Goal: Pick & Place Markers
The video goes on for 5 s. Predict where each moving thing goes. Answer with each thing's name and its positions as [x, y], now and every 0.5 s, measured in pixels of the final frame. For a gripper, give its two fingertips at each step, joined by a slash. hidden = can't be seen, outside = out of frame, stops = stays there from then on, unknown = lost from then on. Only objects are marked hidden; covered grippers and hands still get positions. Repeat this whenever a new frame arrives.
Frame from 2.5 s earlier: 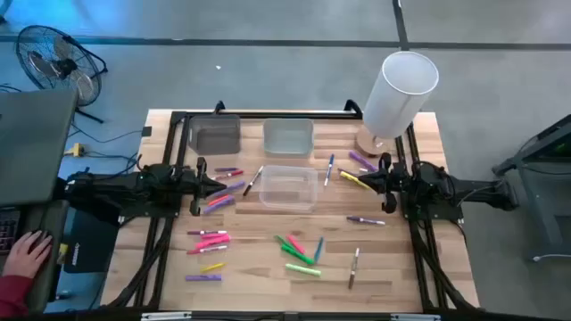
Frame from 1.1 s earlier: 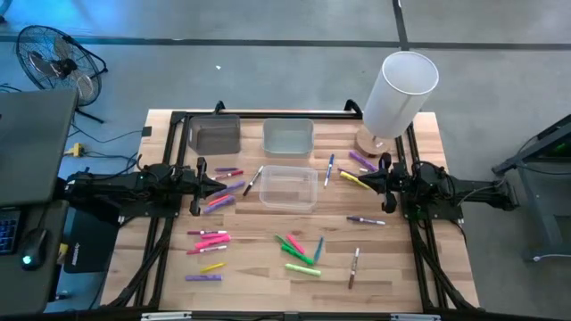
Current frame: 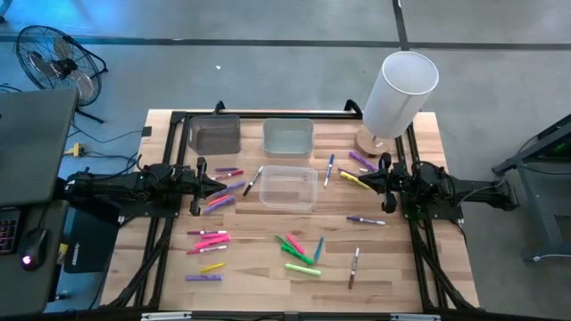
robot's right gripper: [359, 179]/[359, 179] [359, 179]/[359, 179] [359, 179]/[359, 179] [359, 179]/[359, 179] [359, 179]/[359, 179] [364, 173]/[364, 173] [351, 174]/[351, 174] [338, 196]/[338, 196] [337, 230]/[337, 230] [325, 241]/[325, 241] [328, 243]/[323, 237]

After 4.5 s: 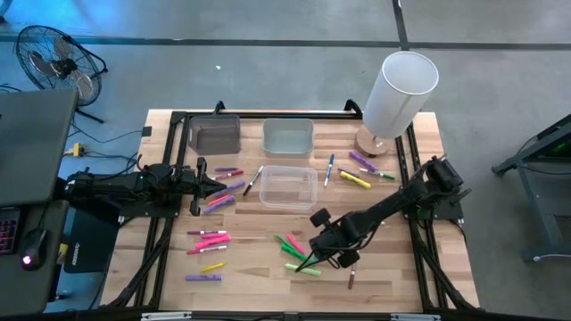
teal marker: [319, 250] hidden hidden hidden hidden [319, 192] hidden hidden [290, 135] stops
robot's left gripper: [227, 188]/[227, 188] [227, 188]/[227, 188] [227, 187]/[227, 188] [227, 188]/[227, 188] [227, 188]/[227, 188] [227, 188]/[227, 188] [227, 188]/[227, 188] [227, 188]/[227, 188] [227, 187]/[227, 187] [229, 185]/[229, 185] [243, 192]/[243, 192]
robot's right gripper: [325, 241]/[325, 241] [328, 243]/[323, 237] [324, 249]/[318, 244] [325, 248]/[324, 247] [329, 240]/[329, 239] [313, 175]/[313, 174] [281, 133]/[281, 132] [289, 132]/[290, 128] [306, 142]/[307, 140] [337, 196]/[337, 196] [349, 207]/[349, 207]

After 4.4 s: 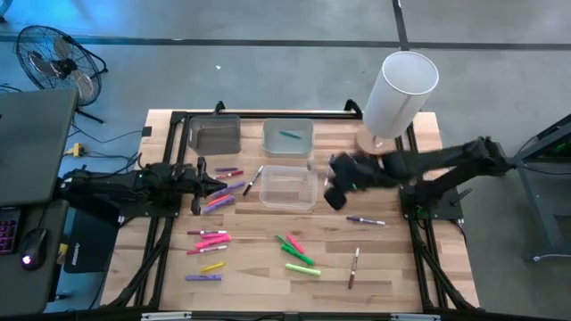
white marker with pink cap: [207, 250] [207, 250] [207, 250] [207, 250] [207, 250] [207, 250] [207, 246] [209, 254] [231, 236] [268, 199] hidden
thick pink highlighter: [212, 241] [212, 241] [212, 241] [212, 241] [212, 241] [212, 241] [214, 227] [219, 217] [212, 217] stops
short pink marker: [214, 235] hidden hidden [214, 235] [214, 235] [214, 235] [208, 223] [197, 212] stops
white marker with magenta cap: [207, 233] hidden hidden hidden [207, 233] [207, 233] [199, 223] [191, 212] stops
robot's left gripper: [228, 186]/[228, 186] [244, 186]/[244, 186] [235, 228]/[235, 228] [217, 246]/[217, 246] [195, 249]/[199, 257] [188, 249]/[192, 257] [188, 252]/[189, 254] [193, 267]/[193, 267] [216, 244]/[217, 244] [255, 193]/[256, 194] [274, 190]/[275, 194]
robot's right gripper: [330, 186]/[330, 186] [347, 206]/[347, 206] [351, 210]/[351, 210] [348, 206]/[348, 206] [345, 206]/[345, 206] [344, 206]/[344, 206] [341, 204]/[341, 204] [341, 205]/[341, 205] stops

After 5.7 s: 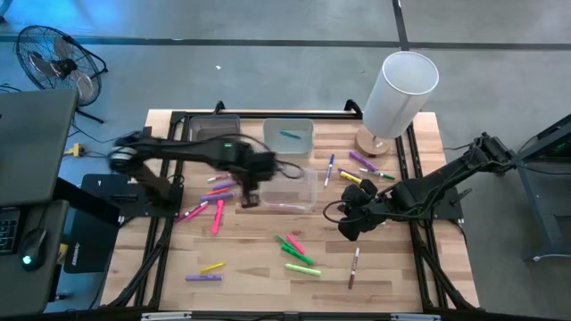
white marker with purple cap: [366, 220] [366, 220] [366, 220] [366, 220] [367, 216] [366, 213] [350, 205] [316, 187] [303, 188] [296, 194] [291, 198]
robot's left gripper: [252, 186]/[252, 187] [239, 201]/[239, 202] [236, 212]/[236, 212] [239, 214]/[239, 214] [241, 214]/[241, 214] [242, 213]/[242, 213] [244, 209]/[244, 210] [244, 204]/[246, 210] [247, 206]/[248, 213] [241, 215]/[243, 223] [217, 246]/[218, 255]
robot's right gripper: [338, 210]/[338, 210] [335, 209]/[336, 209] [356, 213]/[356, 213] [361, 217]/[363, 212] [368, 224]/[369, 219] [368, 220]/[368, 219] [357, 210]/[357, 208] [315, 185]/[315, 184] [292, 191]/[292, 188] [300, 185]/[300, 180] [332, 183]/[333, 180]

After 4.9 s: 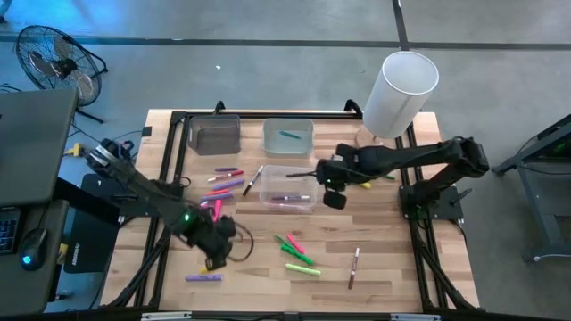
lavender highlighter: [203, 277] [203, 277] [203, 277] hidden hidden [250, 266] hidden hidden [234, 133] [223, 133] [225, 140]
robot's left gripper: [220, 240]/[221, 249] [204, 265]/[204, 274] [197, 275]/[197, 284] [194, 275]/[194, 283] [192, 284]/[192, 288] [223, 279]/[223, 283] [255, 214]/[255, 218] [253, 161]/[253, 164] [221, 130]/[222, 132] [213, 130]/[215, 136] [217, 123]/[221, 129]
robot's right gripper: [329, 181]/[330, 177] [334, 200]/[335, 197] [342, 227]/[344, 224] [347, 235]/[348, 233] [349, 234]/[349, 234] [354, 221]/[354, 221] [350, 217]/[350, 217] [349, 207]/[349, 207] [349, 190]/[349, 190] [351, 184]/[351, 184] [351, 184]/[351, 184]

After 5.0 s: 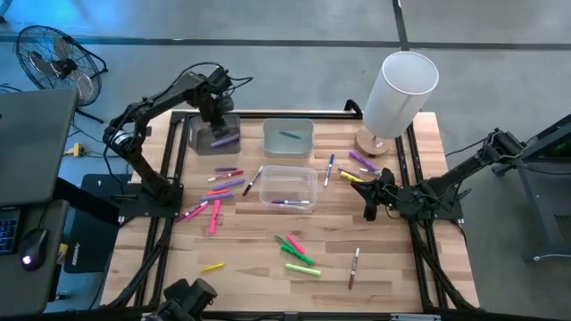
white marker with blue cap: [329, 169] [329, 169] [329, 169] [329, 169] [329, 169] [329, 169] [330, 169] [332, 170] [328, 166] [313, 152] [286, 171]
robot's left gripper: [217, 123]/[221, 129] [243, 141]/[248, 148] [263, 181]/[265, 184] [259, 209]/[259, 209] [234, 194]/[234, 194] [232, 180]/[232, 180] [231, 183]/[231, 183] [232, 182]/[232, 182] [232, 182]/[232, 182] [232, 178]/[232, 178] [235, 174]/[235, 175]
robot's right gripper: [351, 184]/[351, 184] [350, 186]/[350, 186] [348, 192]/[348, 192] [348, 191]/[348, 191] [337, 162]/[337, 162] [332, 159]/[334, 159] [327, 163]/[335, 163] [331, 168]/[334, 168] [335, 167]/[336, 167] [307, 148]/[308, 147] [279, 177]/[280, 176]

